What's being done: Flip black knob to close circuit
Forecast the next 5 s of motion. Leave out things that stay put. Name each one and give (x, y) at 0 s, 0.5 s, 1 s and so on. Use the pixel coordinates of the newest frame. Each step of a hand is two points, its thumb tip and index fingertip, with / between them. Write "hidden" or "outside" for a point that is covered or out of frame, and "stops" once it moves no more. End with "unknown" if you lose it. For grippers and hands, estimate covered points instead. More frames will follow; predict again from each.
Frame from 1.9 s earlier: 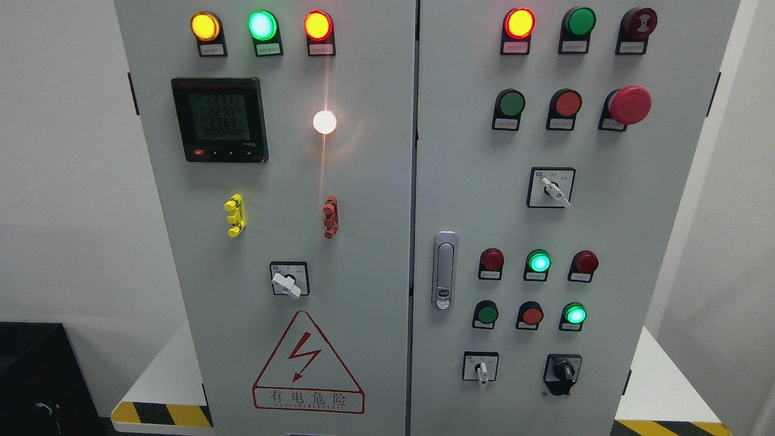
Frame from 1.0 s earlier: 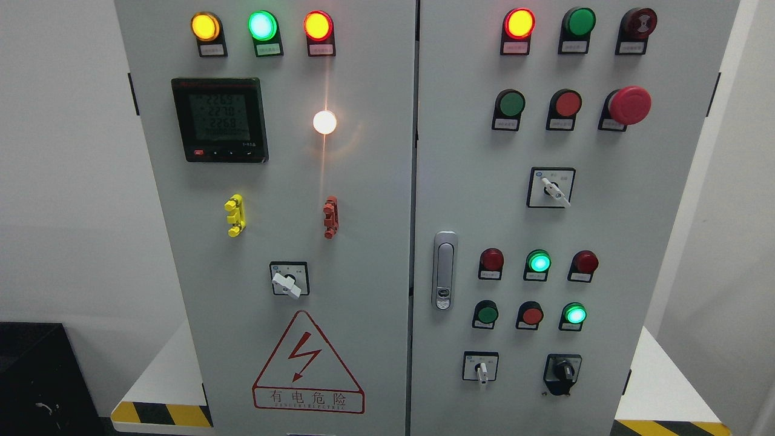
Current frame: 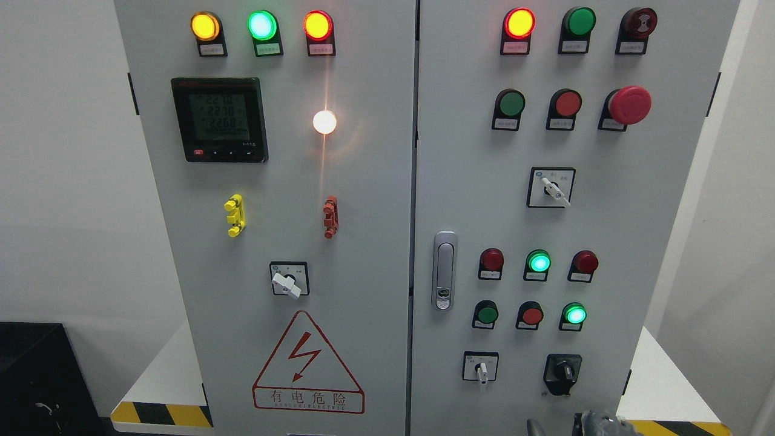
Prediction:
right robot hand: (530, 421)/(578, 417) (530, 406)/(578, 401) (535, 396)/(582, 391) (540, 390)/(588, 386) (545, 386)/(592, 383) (551, 386)/(598, 383) (553, 386)/(600, 383) (555, 386)/(603, 382) (560, 387)/(609, 381) (568, 389)/(615, 381) (570, 389)/(618, 381)

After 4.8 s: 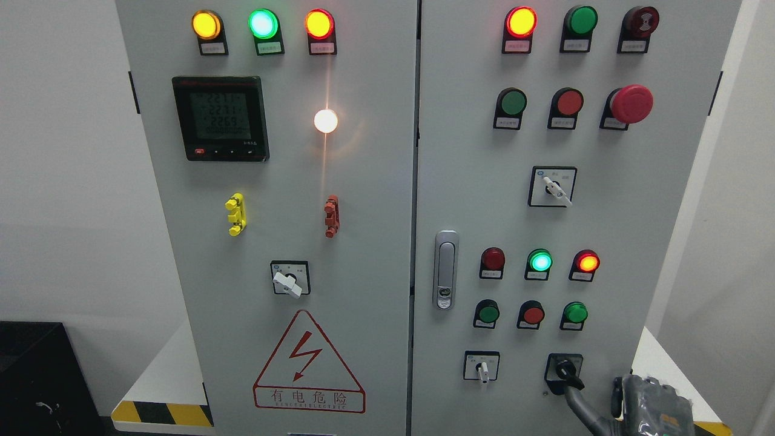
right robot hand: (569, 389)/(618, 381) (572, 389)/(619, 380) (572, 389)/(619, 380) (567, 386)/(615, 377) (564, 382)/(612, 376) (560, 393)/(601, 390) (556, 407)/(589, 409) (552, 422)/(576, 427) (558, 430)/(581, 429) (566, 435)/(592, 426) (567, 435)/(586, 423)

